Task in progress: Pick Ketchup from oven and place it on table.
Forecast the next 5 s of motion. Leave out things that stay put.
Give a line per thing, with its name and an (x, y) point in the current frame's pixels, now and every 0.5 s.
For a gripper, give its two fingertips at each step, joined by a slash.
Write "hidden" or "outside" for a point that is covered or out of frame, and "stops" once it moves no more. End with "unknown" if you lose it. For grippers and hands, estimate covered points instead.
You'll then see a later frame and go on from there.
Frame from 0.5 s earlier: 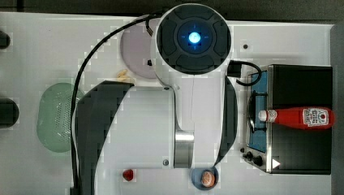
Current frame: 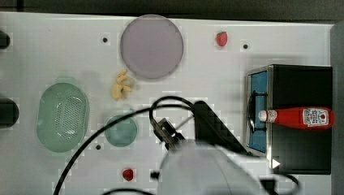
red ketchup bottle: (299, 118) (299, 118) (299, 118) (299, 118) (299, 118) (299, 119) (299, 120) (303, 118) (285, 100) (198, 84) hidden
gripper: (199, 168)/(171, 133) (245, 160)/(225, 121) (283, 153)/(274, 119) (312, 138)/(311, 107) (314, 137)/(317, 108) (313, 133)/(316, 105) (308, 131)/(310, 111) (321, 130)/(320, 109) (315, 105)/(309, 78) (218, 74)/(200, 50) (162, 102)/(147, 86)

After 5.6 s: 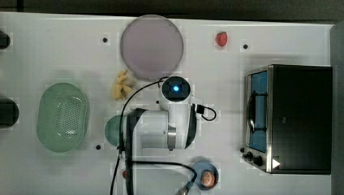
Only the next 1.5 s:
gripper: (178, 124)/(168, 111) (184, 120)/(171, 102) (185, 112)/(170, 91) (191, 104)/(168, 71)

